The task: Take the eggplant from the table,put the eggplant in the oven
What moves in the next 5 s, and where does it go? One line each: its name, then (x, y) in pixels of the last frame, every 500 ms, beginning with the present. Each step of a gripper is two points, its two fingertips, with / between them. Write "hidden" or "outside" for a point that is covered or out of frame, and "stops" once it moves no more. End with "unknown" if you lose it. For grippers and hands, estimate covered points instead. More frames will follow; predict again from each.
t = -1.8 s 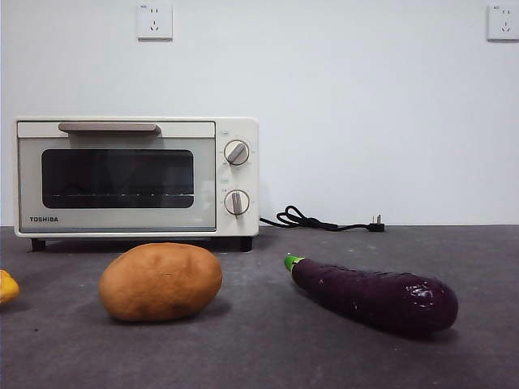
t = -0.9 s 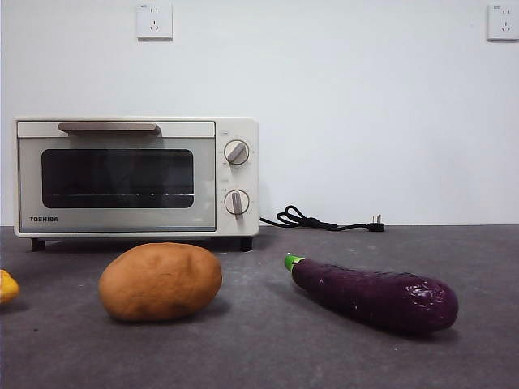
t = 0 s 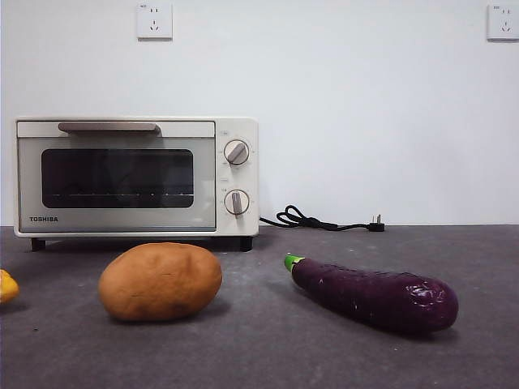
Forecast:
oven door with glass window: (117, 176) (117, 176) (117, 176) (117, 176) (117, 176) (117, 176) (117, 176) (117, 176) (113, 176) (105, 183) (100, 222)
left gripper: outside outside outside (60, 13)/(63, 11) (74, 75)/(77, 72) (89, 104)/(92, 101) (99, 117)/(103, 114) (108, 123)/(111, 121) (132, 127)/(136, 124) (149, 131)/(153, 127) outside

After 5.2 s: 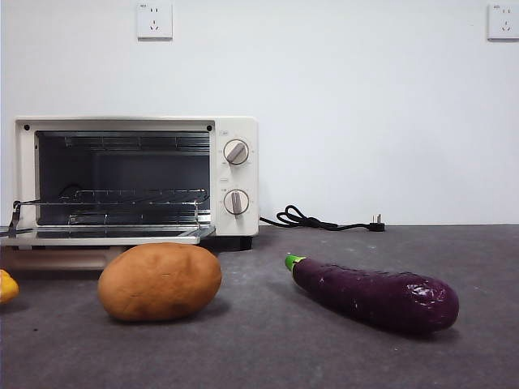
purple eggplant: (379, 297) (379, 297) (379, 297) (379, 297) (379, 297) (379, 297) (379, 297) (380, 297) (380, 284) (351, 185) (258, 87)
right gripper: outside outside outside outside (368, 231)/(452, 251) (368, 268)/(454, 284) (371, 293)/(442, 299) (388, 312)/(440, 308) (398, 308)/(442, 301) (363, 197)/(402, 208) (252, 82)/(288, 123)

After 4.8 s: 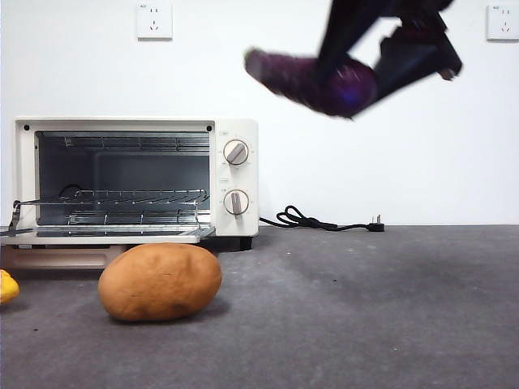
purple eggplant: (315, 82) (188, 94) (85, 105) (41, 131) (67, 163) (129, 164) (153, 160) (162, 154) (156, 183) stops
right gripper: (317, 82)/(349, 116) (171, 83)/(213, 131) (55, 86)/(99, 140) (9, 111)/(41, 157) (34, 145)/(53, 184) (95, 150)/(108, 183) (120, 150)/(130, 179) (129, 143)/(139, 172) (121, 130)/(139, 173) (108, 116)/(129, 162) (93, 27)/(123, 80)

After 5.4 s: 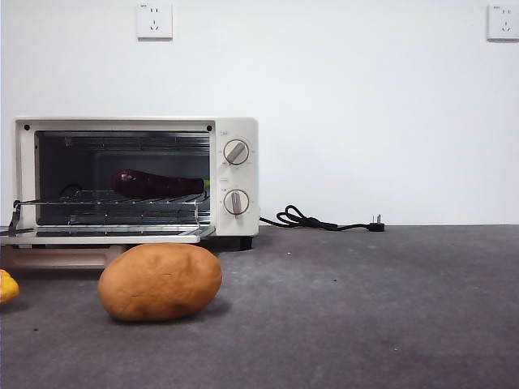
purple eggplant: (156, 185) (156, 185) (156, 185) (156, 185) (156, 185) (156, 185) (156, 185) (156, 185) (157, 184) (159, 180) (163, 177)
oven door with glass window: (99, 237) (99, 237) (99, 237) (99, 237) (99, 237) (99, 237) (99, 237) (99, 237) (99, 237) (101, 221) (106, 195)

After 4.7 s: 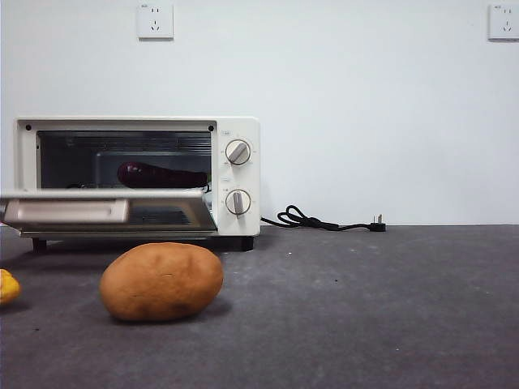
oven door with glass window: (101, 211) (109, 186) (115, 176) stops
left gripper: outside (27, 147)/(29, 142) (36, 142)/(38, 137) (38, 136)/(40, 131) (25, 105)/(28, 100) (13, 66)/(16, 61) outside outside outside outside outside

